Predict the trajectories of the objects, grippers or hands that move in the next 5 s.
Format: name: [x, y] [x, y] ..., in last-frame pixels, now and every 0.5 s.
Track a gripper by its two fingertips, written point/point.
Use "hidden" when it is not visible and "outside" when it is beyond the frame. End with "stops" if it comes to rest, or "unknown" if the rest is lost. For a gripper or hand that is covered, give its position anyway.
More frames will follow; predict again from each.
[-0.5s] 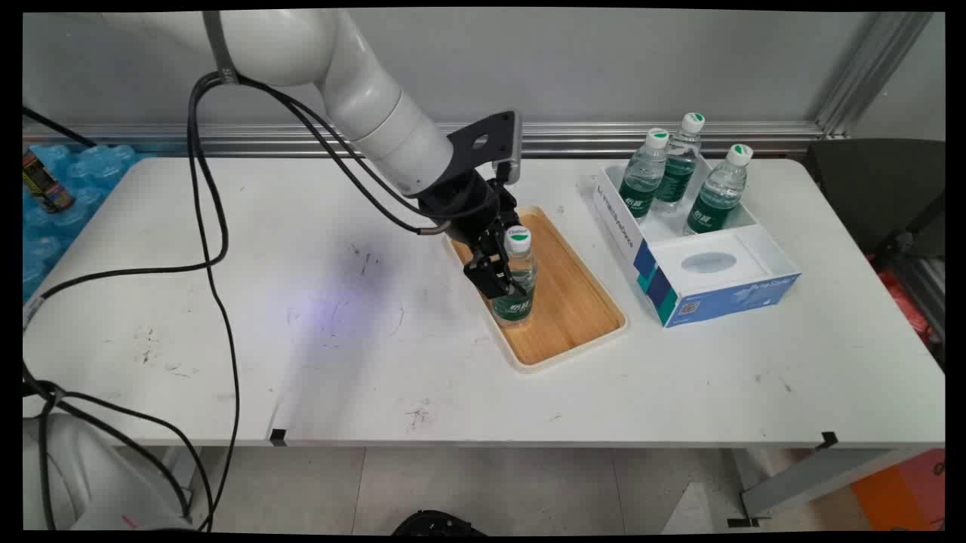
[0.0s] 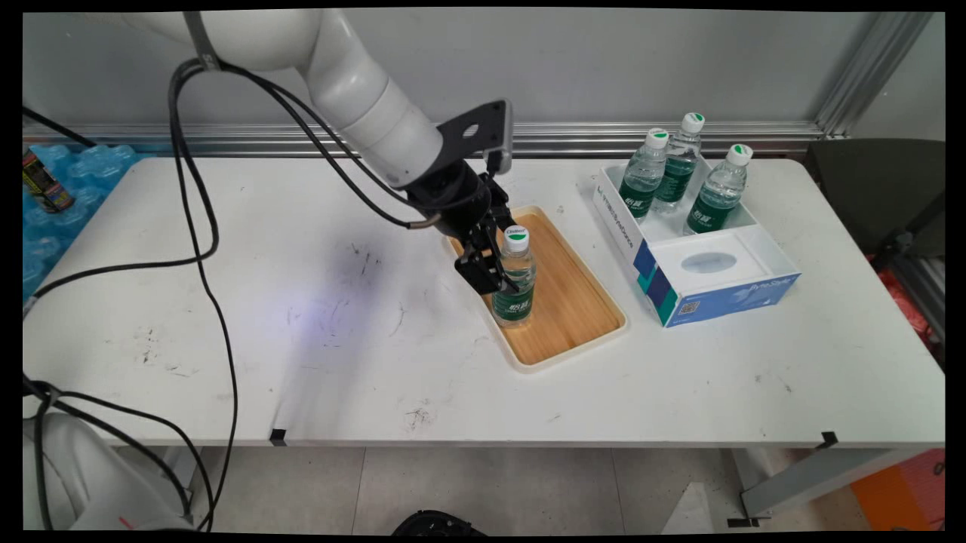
green-labeled water bottle: [642, 178] [642, 178] [642, 178] [642, 178] [642, 178] [642, 179] [642, 179] [642, 178] [643, 170] [653, 144] [638, 120]
robot gripper: [518, 290]/[521, 250] [520, 244]/[525, 219] [522, 198]/[528, 187] [581, 165]/[588, 153] [631, 175]/[638, 161] [651, 182]/[651, 162] [668, 187]/[663, 163] [666, 180]/[663, 163] [668, 170]/[665, 155] [682, 142]/[684, 125] [666, 118]/[672, 100]

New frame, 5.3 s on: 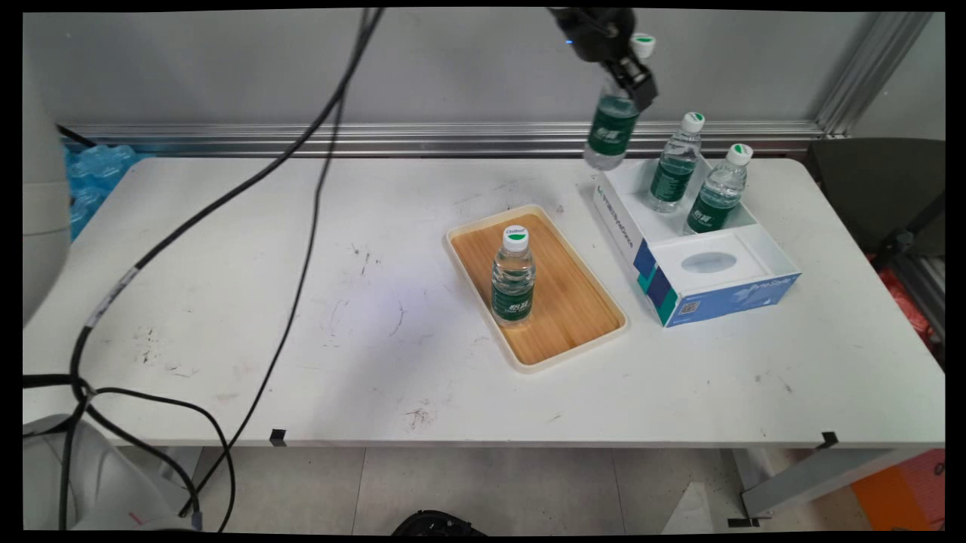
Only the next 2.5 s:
green-labeled water bottle: [617, 107] [579, 137] [540, 168] [503, 197] [493, 211] [483, 225]
robot gripper: [645, 107]/[651, 87] [603, 140]/[606, 118] [561, 173]/[562, 149] [522, 204]/[520, 179] [512, 217]/[511, 193] [503, 229]/[503, 207]

